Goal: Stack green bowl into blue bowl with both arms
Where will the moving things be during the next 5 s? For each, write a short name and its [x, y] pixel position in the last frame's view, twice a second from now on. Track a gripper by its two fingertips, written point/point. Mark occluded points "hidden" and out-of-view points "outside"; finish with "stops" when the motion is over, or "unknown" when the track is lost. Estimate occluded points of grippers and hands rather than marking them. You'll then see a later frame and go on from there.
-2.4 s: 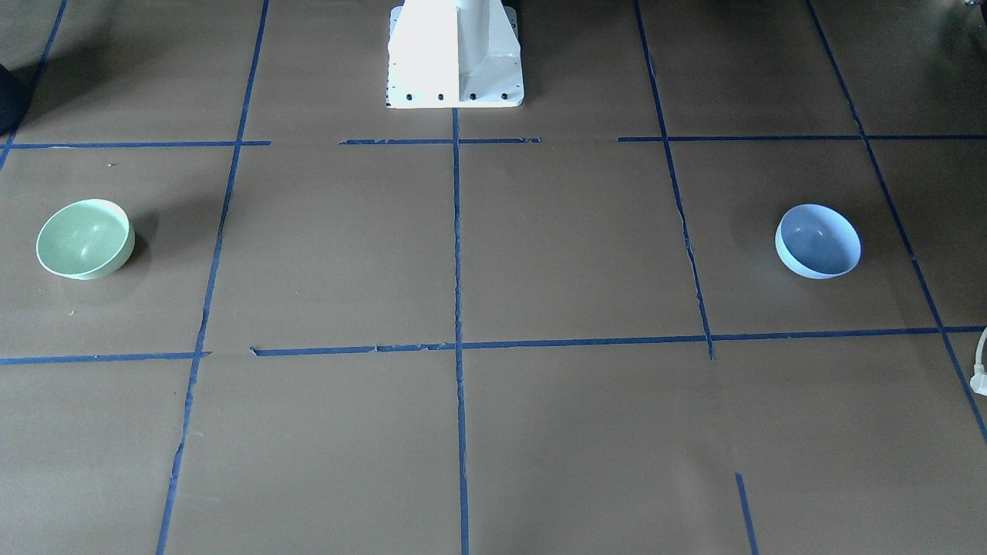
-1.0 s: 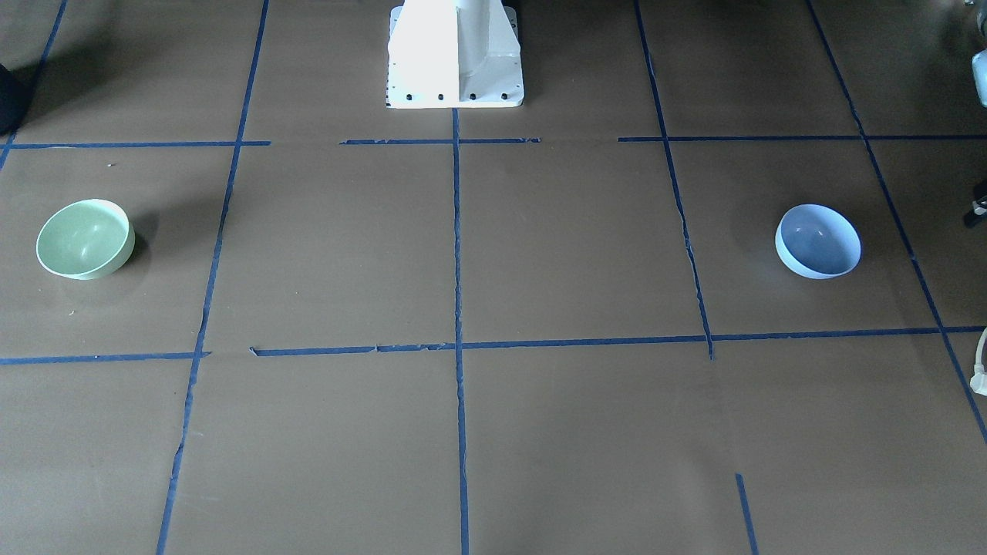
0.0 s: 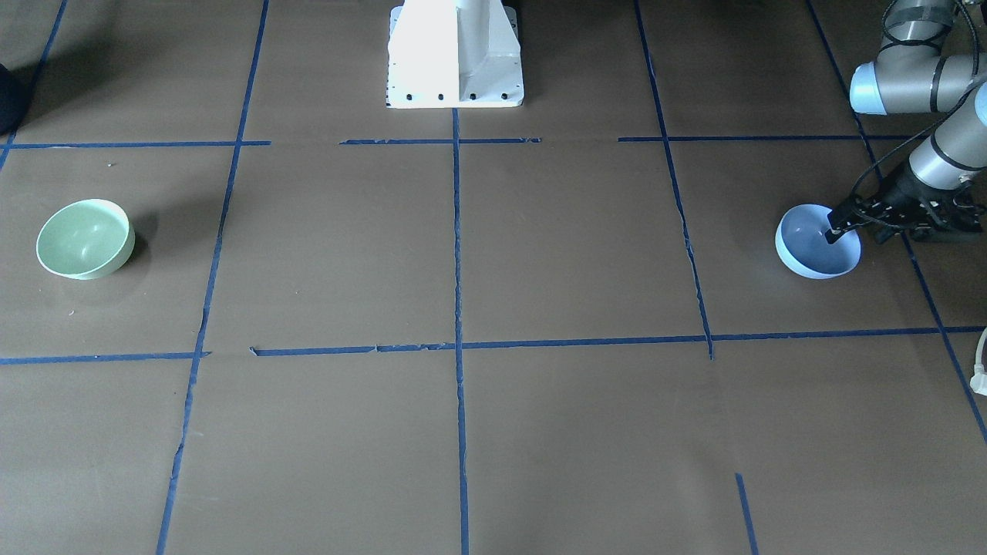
blue bowl: [817, 242] [813, 242] [713, 250] [602, 259] [498, 265] [470, 251] [454, 244] stops
robot's left gripper: [874, 240]/[827, 240] [851, 245]/[827, 245] [809, 255]/[806, 255] [671, 283]/[668, 284] [529, 261]/[527, 261] [494, 242]/[492, 243] [498, 241]/[485, 242] [623, 249]/[575, 247] [874, 258]/[819, 243] outside outside
robot's right gripper: outside outside outside outside outside outside outside outside outside outside [49, 240]/outside

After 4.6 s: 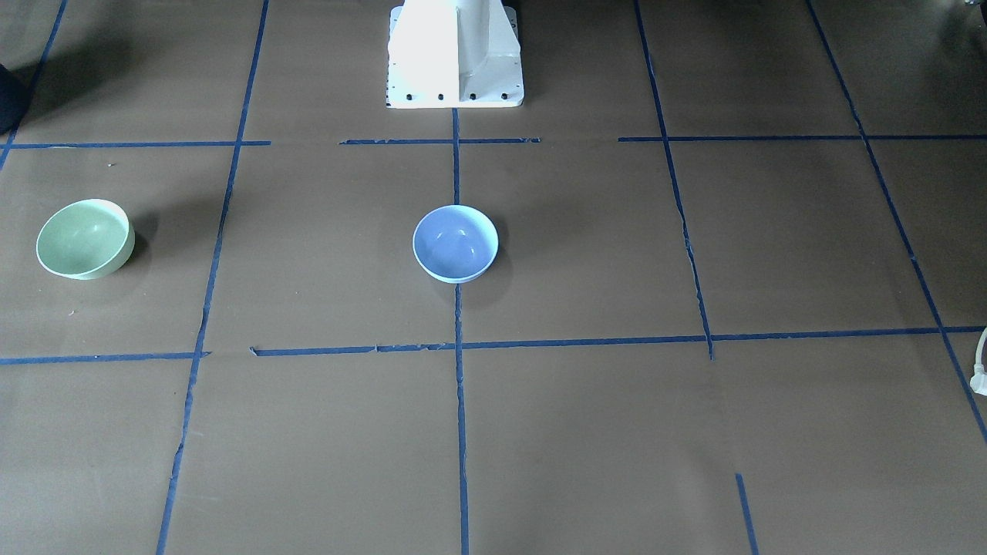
green bowl: [85, 239] [85, 239] [98, 240] [139, 245] [180, 249] [287, 239] [408, 227] [456, 226] [454, 233] stops
robot's right gripper: outside [59, 241]/[9, 244] [85, 239]/[43, 243] [76, 242]/[73, 242] [133, 251]/[131, 252] [303, 261]/[300, 262] [410, 233]/[408, 233] [422, 220]/[419, 220] [427, 223]/[412, 221] [428, 231]/[379, 222] [320, 268]/[259, 262]

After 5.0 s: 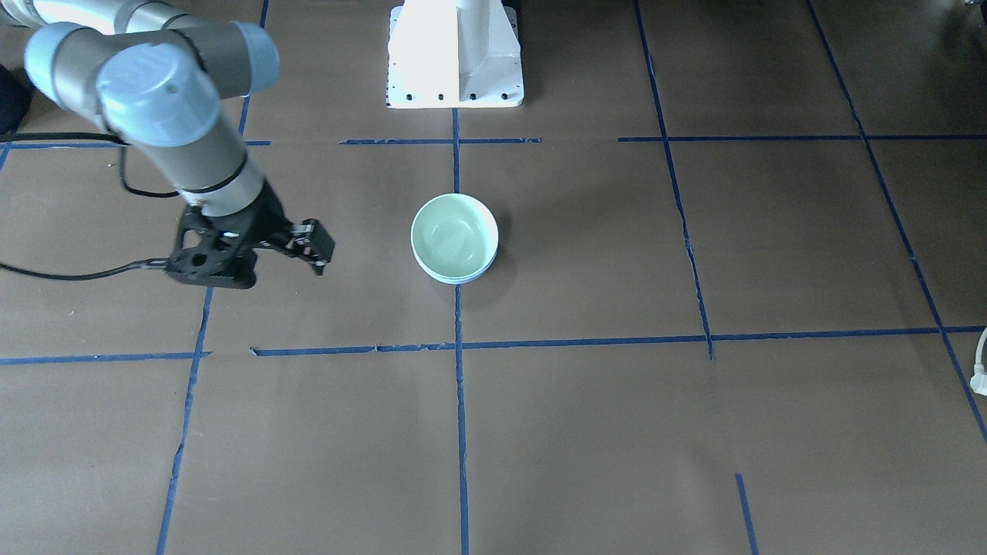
robot's right gripper: [316, 269]/[255, 263] [77, 273]/[4, 283] outside outside outside outside outside stops

